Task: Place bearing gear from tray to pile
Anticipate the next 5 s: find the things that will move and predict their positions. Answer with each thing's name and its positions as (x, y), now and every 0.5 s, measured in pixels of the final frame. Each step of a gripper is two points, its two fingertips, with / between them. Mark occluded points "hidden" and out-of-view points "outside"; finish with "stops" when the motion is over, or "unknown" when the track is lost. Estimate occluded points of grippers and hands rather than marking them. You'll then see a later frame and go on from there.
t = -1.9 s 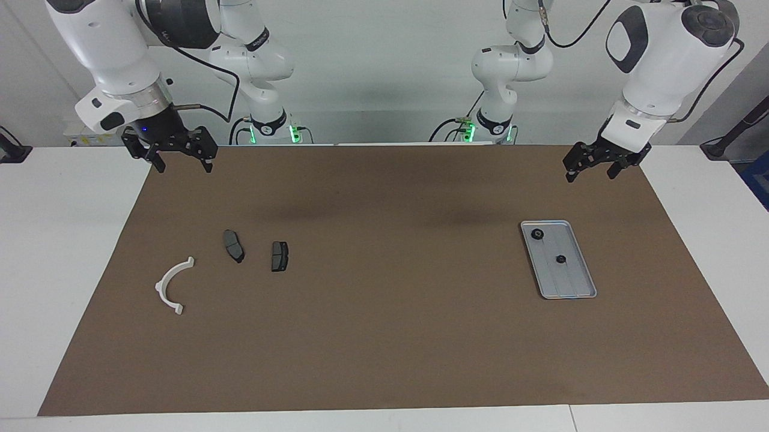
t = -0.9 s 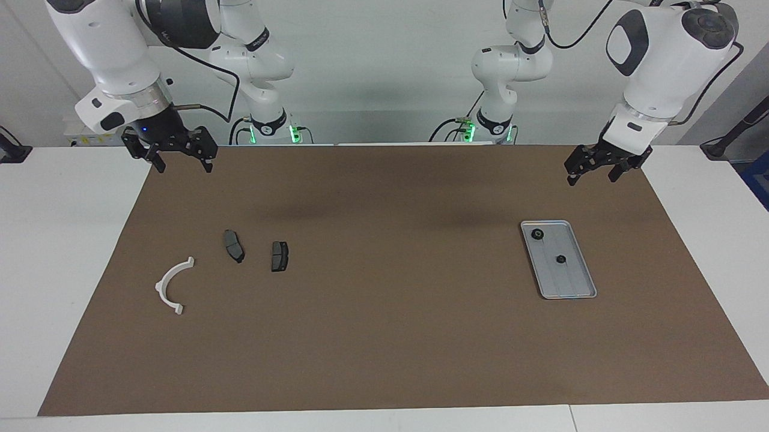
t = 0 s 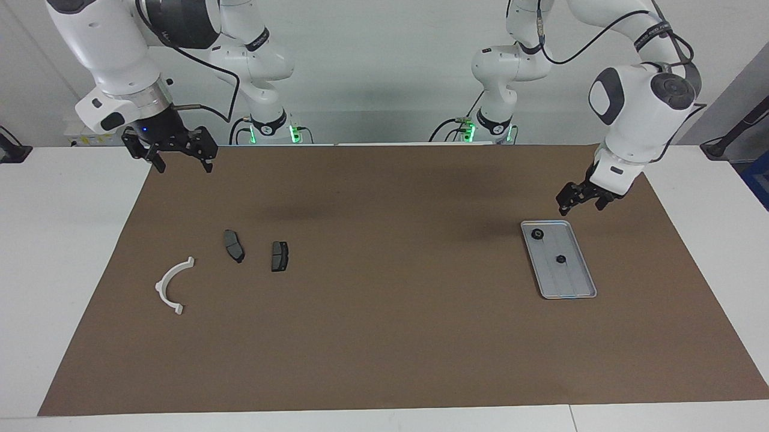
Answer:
larger black bearing gear: (537, 234) (537, 234) (537, 234) (537, 234) (537, 234) (537, 234) (537, 234) (539, 233) (491, 232) (429, 231) (391, 244)
robot's left gripper: (565, 214)/(598, 209) (556, 228)/(584, 223) (540, 238)/(564, 233) (532, 238)/(553, 234) (531, 236)/(551, 232) (530, 237)/(548, 233) (531, 238)/(549, 234) (535, 237)/(545, 235) (511, 236)/(522, 232) (428, 233)/(439, 229) (385, 250)/(396, 245)
robot's right gripper: (164, 169)/(208, 169) (165, 169)/(208, 169) (165, 170)/(209, 170) (166, 170)/(209, 170) (166, 170)/(209, 170) (166, 170)/(209, 170) (166, 170)/(209, 170) (165, 171)/(209, 169) (160, 171)/(203, 170) (155, 171)/(199, 169) (150, 176)/(193, 176)

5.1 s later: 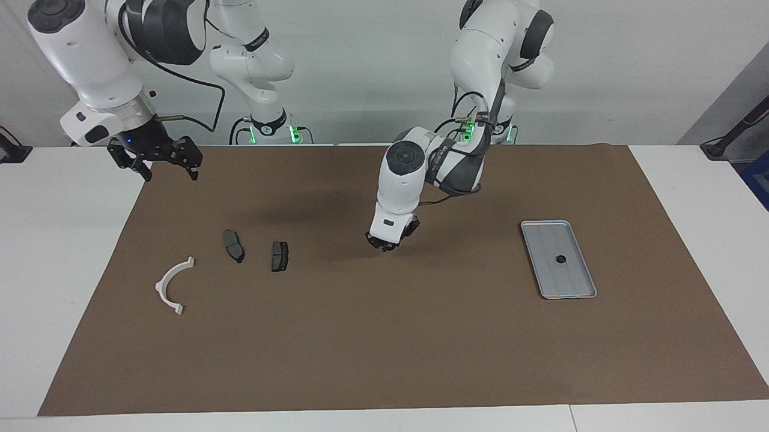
robot's left gripper: (383, 250)/(394, 245) (370, 251)/(380, 247) (369, 254)/(379, 250) (369, 254)/(380, 250) (370, 257)/(392, 246) (422, 256)/(450, 240) (500, 256)/(526, 249) (546, 256)/(569, 251) (560, 258)/(580, 254) stops
robot's right gripper: (151, 178)/(194, 178) (156, 187)/(198, 186) (159, 194)/(201, 193) (162, 204)/(203, 202) (171, 224)/(212, 222) (237, 244)/(275, 243) (329, 218)/(365, 219) (347, 228)/(382, 229) (356, 235)/(389, 236) (359, 240)/(391, 240) (362, 248)/(393, 246)

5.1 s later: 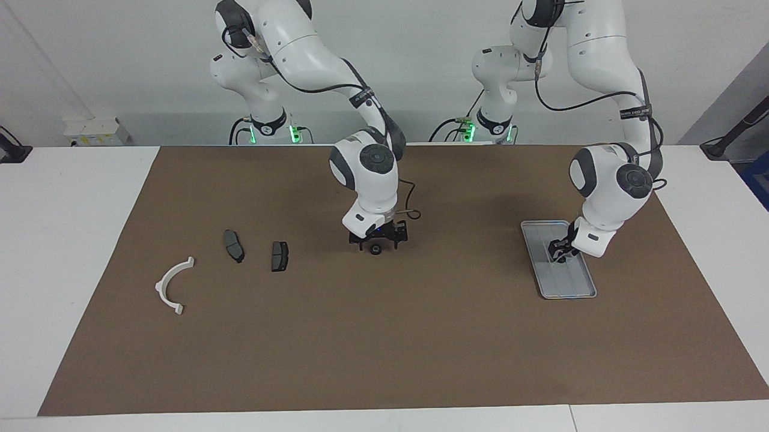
larger black bearing gear: (376, 250) (376, 250) (376, 250) (378, 250) (333, 254) (213, 275) (194, 290) (205, 288) stops
smaller black bearing gear: (561, 258) (561, 258) (561, 258) (561, 258) (558, 258) (553, 259) (491, 257) (404, 246) (383, 248) stops
robot's left gripper: (555, 259)/(573, 254) (556, 259)/(571, 254) (554, 260)/(569, 256) (554, 261)/(569, 257) (556, 262)/(567, 259) (554, 262)/(562, 261) (491, 259)/(499, 256) (400, 246)/(407, 243) (374, 250)/(381, 248) stops
robot's right gripper: (363, 249)/(394, 248) (364, 250)/(396, 249) (365, 253)/(394, 251) (374, 253)/(385, 253) (329, 257)/(343, 256) (207, 278)/(222, 273) (193, 296)/(207, 290) (202, 293)/(215, 288) (199, 292)/(216, 286) (197, 280)/(235, 268) (217, 280)/(257, 270)

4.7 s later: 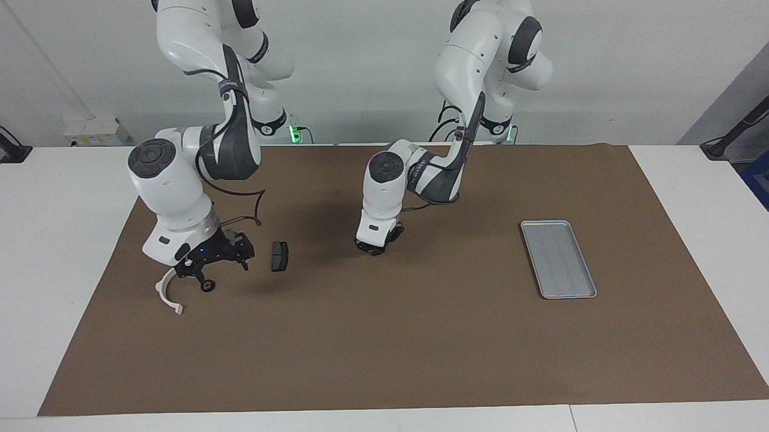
robot's left gripper: (373, 254)/(380, 251) (371, 255)/(382, 250) (386, 256)/(414, 241) (471, 220)/(501, 204) (535, 202)/(567, 191) (567, 199)/(598, 189) (575, 184)/(608, 174) (582, 171)/(615, 163) (583, 178)/(618, 171) (578, 178)/(613, 173) (576, 177)/(612, 173)
robot's right gripper: (205, 280)/(245, 268) (216, 280)/(256, 272) (256, 270)/(294, 267) (340, 236)/(376, 237) (373, 230)/(407, 230) (361, 246)/(395, 245) (360, 250)/(391, 248) (361, 250)/(390, 249) (363, 253)/(392, 251) (370, 255)/(386, 254) (370, 256)/(378, 256)

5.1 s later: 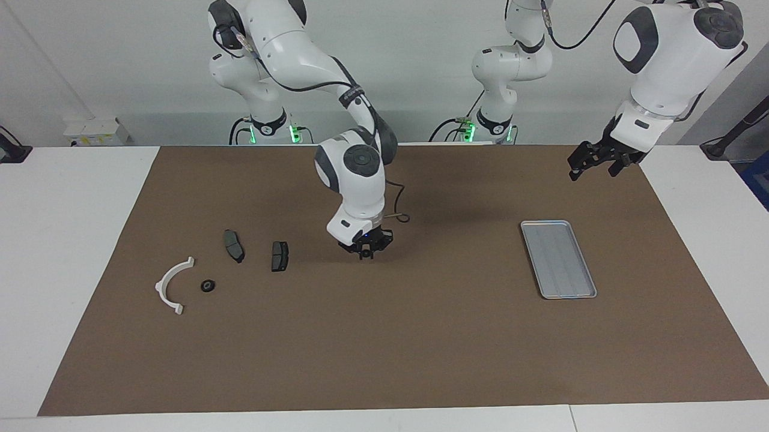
smaller black bearing gear: (367, 256) (263, 273) (238, 282) stops
robot's right gripper: (358, 258)/(367, 258) (260, 274)/(270, 272) (234, 288)/(244, 284) (232, 287)/(241, 283) (235, 284)/(243, 281) (232, 285)/(248, 278) (220, 271)/(259, 260) (194, 205)/(240, 201) (162, 178)/(209, 175) (164, 170)/(208, 167) (159, 167)/(202, 167)

